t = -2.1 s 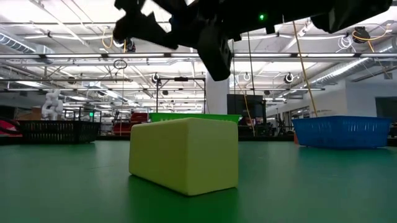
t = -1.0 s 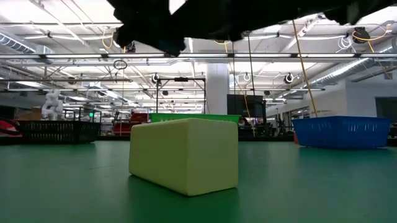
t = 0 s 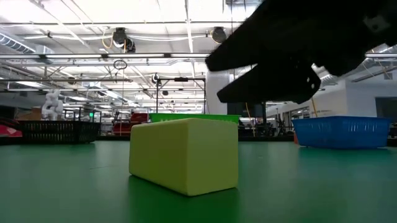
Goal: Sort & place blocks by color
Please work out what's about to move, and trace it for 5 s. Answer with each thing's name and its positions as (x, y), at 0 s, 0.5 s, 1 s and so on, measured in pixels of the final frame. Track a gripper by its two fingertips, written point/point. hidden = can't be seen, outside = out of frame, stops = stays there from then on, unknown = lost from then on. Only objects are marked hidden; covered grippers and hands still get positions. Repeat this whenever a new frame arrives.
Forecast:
beige rectangular block: hidden hidden hidden hidden hidden (169, 24) (184, 72) (185, 73) hidden hidden hidden
robot's left gripper: outside outside outside outside outside outside (47, 60)/(41, 40) (65, 62)/(64, 48) (66, 62)/(64, 47) (66, 62)/(64, 47) (69, 58)/(68, 39)
robot's right gripper: (218, 43)/(228, 83) (214, 75)/(224, 101) (219, 110)/(226, 124) (194, 141)/(207, 149) (192, 135)/(199, 142) (178, 20)/(184, 32) (191, 73)/(198, 76) (192, 75)/(199, 78) (190, 76)/(202, 81) (170, 12)/(182, 48) (197, 10)/(205, 62)

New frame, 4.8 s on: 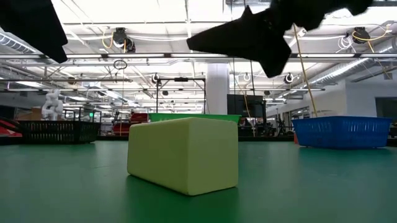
light green arch block: (182, 155) (181, 157) (132, 157) (134, 157) (118, 136) hidden hidden hidden hidden (128, 20) (111, 48)
robot's left gripper: (66, 62)/(65, 46) (71, 55)/(68, 34) (71, 54)/(67, 33) (71, 54)/(67, 33) (69, 55)/(68, 32) (75, 37)/outside (116, 15)/outside (124, 10)/outside (132, 3)/outside (129, 12)/outside (118, 51)/(122, 46)
robot's right gripper: outside/(196, 34) (180, 71)/(194, 113) (167, 113)/(185, 142) (160, 134)/(177, 150) (159, 111)/(167, 127) outside/(160, 8) (158, 12)/(165, 17) outside/(162, 1) (156, 0)/(162, 1) outside outside/(248, 17)

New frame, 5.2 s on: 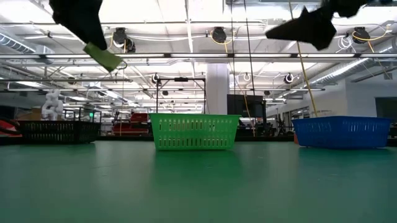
light green arch block: (102, 56) (74, 71) (60, 101) hidden hidden hidden hidden hidden hidden hidden hidden
orange arch block: (301, 138) (301, 138) (301, 138) (301, 138) (301, 138) (301, 138) (300, 138) (299, 138) (294, 138) stops
robot's left gripper: (106, 51)/(110, 49) (71, 63)/(76, 65) (57, 100)/(65, 101) (64, 110)/(72, 110) (96, 99)/(100, 98) (125, 72)/(128, 70) stops
robot's right gripper: outside/(268, 29) (285, 2)/(280, 41) (266, 14)/(267, 45) (259, 20)/(263, 47) (250, 57)/(262, 68) (280, 104)/(296, 106) (296, 128)/(313, 128) (296, 138)/(308, 136) (292, 140)/(297, 139) (287, 135)/(288, 135) (275, 126)/(285, 126)

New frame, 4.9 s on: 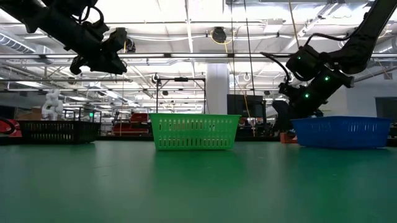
orange arch block: (292, 138) (292, 138) (286, 138) (270, 138) (263, 138) (263, 138) (264, 138) (264, 133) (264, 115) (289, 99) (320, 108)
robot's right gripper: (276, 128)/(285, 128) (283, 136)/(292, 134) (284, 137)/(284, 137) (271, 127)/(271, 127) (256, 106)/(264, 111) (254, 126)/(264, 127) (256, 136)/(267, 135) (264, 138)/(268, 138) (251, 108)/(254, 109) (296, 96)/(297, 99) (323, 90)/(322, 95)

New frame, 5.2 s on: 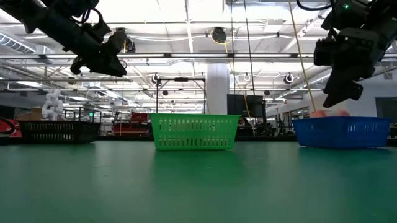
robot's left gripper: (124, 75)/(127, 74) (124, 75)/(127, 74) (118, 80)/(121, 79) (130, 69)/(131, 66) (120, 89)/(120, 87) (115, 100)/(116, 98) (115, 100)/(116, 98) (116, 96)/(116, 94) stops
robot's right gripper: (324, 87)/(324, 99) (325, 78)/(323, 98) (293, 82)/(289, 96) (291, 66)/(285, 80) stops

